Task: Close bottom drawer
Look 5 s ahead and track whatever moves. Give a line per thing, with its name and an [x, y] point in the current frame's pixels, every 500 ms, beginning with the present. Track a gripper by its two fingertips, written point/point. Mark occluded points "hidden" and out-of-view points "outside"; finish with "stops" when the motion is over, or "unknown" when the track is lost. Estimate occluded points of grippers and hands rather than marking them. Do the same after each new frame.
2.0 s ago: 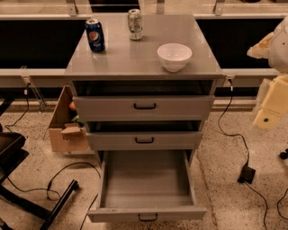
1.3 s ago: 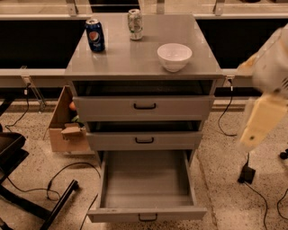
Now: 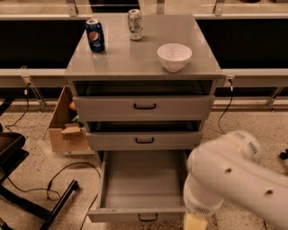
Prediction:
robot gripper: [192, 189]/[192, 228] [195, 204]/[196, 228] [195, 204]/[196, 228] [198, 203]/[200, 228] [202, 201]/[206, 228] [205, 201]/[208, 228] [206, 206]/[208, 228] [205, 208]/[206, 228] [204, 208]/[205, 228] [196, 217]/[192, 228] [188, 226]/[183, 228]

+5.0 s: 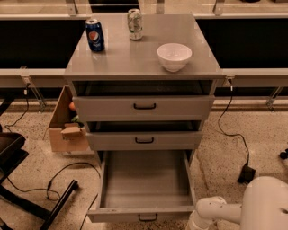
grey drawer with black handle: [147, 185] [147, 184] [147, 182] [147, 180] [146, 177] [146, 173] [146, 170] [145, 168] [145, 166] [145, 164] [145, 163]
robot gripper: [188, 226]/[183, 228] [183, 225]/[180, 228] [179, 223]/[177, 228] [174, 221]/[174, 227] [171, 217]/[171, 222] [168, 211]/[169, 215] [167, 204]/[168, 208] [167, 196]/[168, 199] [169, 190]/[170, 194] [171, 185]/[171, 189] [173, 181]/[174, 184]

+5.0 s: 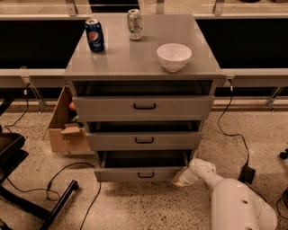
robot gripper: [173, 181]/[174, 184] [169, 181]/[170, 184] [168, 181]/[169, 184] [169, 176]/[170, 179] [170, 173]/[171, 177] [170, 172]/[171, 176] [170, 172]/[171, 176] [171, 171]/[172, 179] [172, 168]/[173, 190] [171, 168]/[172, 187] [169, 170]/[169, 181]

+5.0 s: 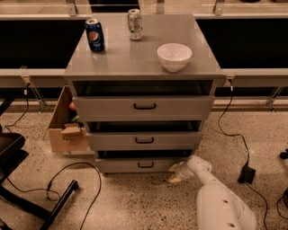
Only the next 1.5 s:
robot gripper: [169, 170]/[169, 181] [177, 170]/[177, 174] [200, 157]/[200, 161] [216, 149]/[217, 153]

